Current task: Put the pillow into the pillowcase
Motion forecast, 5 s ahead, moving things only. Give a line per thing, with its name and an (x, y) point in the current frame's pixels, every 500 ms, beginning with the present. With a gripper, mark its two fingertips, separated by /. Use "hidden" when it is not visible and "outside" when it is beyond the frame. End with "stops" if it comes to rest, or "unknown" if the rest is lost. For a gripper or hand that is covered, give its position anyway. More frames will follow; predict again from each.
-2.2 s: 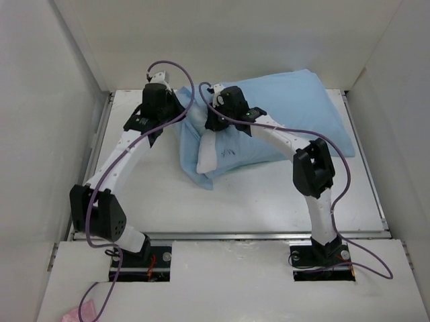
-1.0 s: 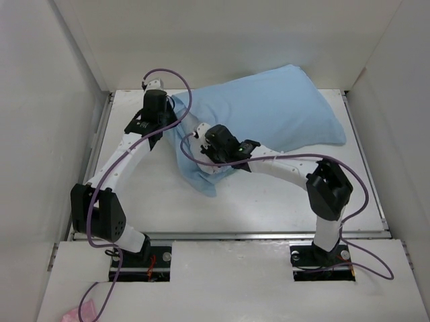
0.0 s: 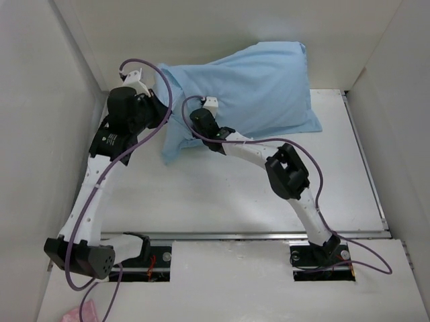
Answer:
blue and green pillowcase: (241, 96) (220, 99) (220, 99) (220, 99) (226, 126) (225, 135) (226, 135) (231, 128) (232, 130) (230, 130) (227, 130)
robot's left gripper: (170, 109)/(171, 109) (150, 100)/(175, 91) (146, 110)/(168, 99) (183, 108)/(184, 107) (192, 126)/(199, 124) (144, 143)/(167, 130) (162, 157)/(162, 157) (155, 125)/(156, 125) (169, 120)/(170, 120) (170, 135)/(191, 126) (132, 98)/(156, 85)
robot's right gripper: (199, 127)/(199, 127) (187, 129)/(204, 121) (205, 96)/(227, 89) (241, 96)/(243, 96) (270, 98)/(270, 98) (235, 120)/(248, 115) (187, 129)/(196, 120) (175, 151)/(175, 151) (176, 147)/(187, 136) (211, 110)/(228, 103) (187, 153)/(197, 139)

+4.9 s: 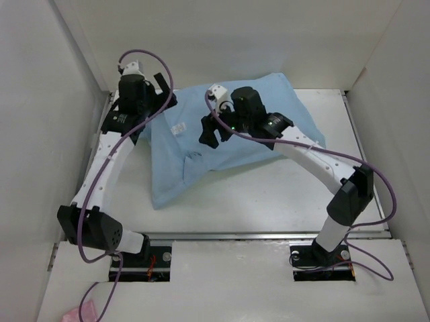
blue and green pillowcase: (228, 130) (229, 130) (230, 131) (230, 131) (232, 132) (236, 133) (239, 134) (239, 137) (236, 140) (233, 143) (230, 144)
robot's left gripper: (150, 106)/(174, 96) (135, 120)/(154, 110) (150, 132)/(150, 132) (154, 132)/(154, 132) (176, 130)/(176, 129) (185, 118)/(198, 106) (164, 122)/(178, 111) (185, 128)/(185, 127) (201, 127)/(208, 123) (154, 127)/(174, 115) (132, 143)/(149, 125)
robot's right gripper: (199, 140)/(210, 128) (182, 167)/(192, 156) (177, 142)/(188, 130) (184, 141)/(186, 139) (187, 117)/(187, 117) (189, 126)/(189, 126) (190, 126)/(190, 126) (188, 128)/(188, 128) (187, 129)/(187, 129) (177, 126)/(177, 126) (172, 147)/(172, 147)

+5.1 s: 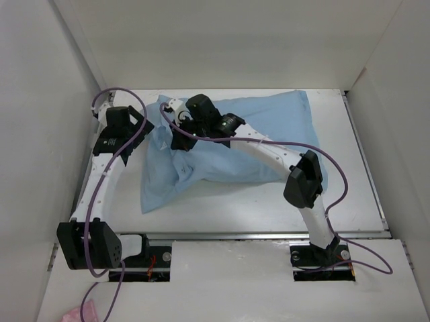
blue and green pillowcase: (230, 144) (227, 146) (228, 146) (227, 147) (224, 149) (223, 148) (222, 148) (224, 147) (226, 142) (230, 112) (238, 127)
robot's left gripper: (132, 143)/(149, 126) (160, 144)/(160, 144) (178, 134)/(185, 131) (150, 131)/(169, 119) (128, 138)/(146, 119) (117, 141)/(133, 121) (119, 133)/(133, 115) (140, 132)/(153, 118) (157, 109)/(158, 109) (130, 54)/(130, 54) (122, 156)/(136, 138)
robot's right gripper: (171, 148)/(171, 148) (167, 144)/(167, 144) (172, 140)/(172, 140) (166, 131)/(166, 131) (163, 150)/(163, 150) (163, 164)/(173, 145) (251, 80)/(272, 78) (296, 93)/(314, 101) (284, 104)/(284, 104) (321, 38)/(321, 38) (302, 130)/(320, 139)

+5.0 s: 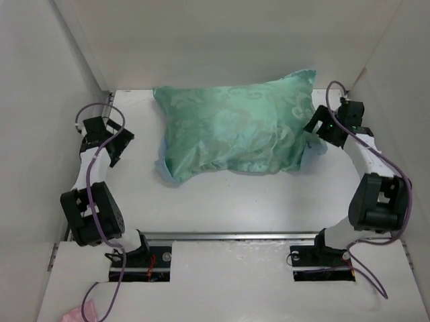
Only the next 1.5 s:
robot's left gripper: (118, 156)/(132, 137) (104, 127)/(120, 109) (163, 140)/(181, 130) (142, 181)/(159, 165)
robot's right gripper: (305, 127)/(324, 137) (331, 94)/(351, 106) (315, 104)/(334, 115) (318, 105)/(335, 118)

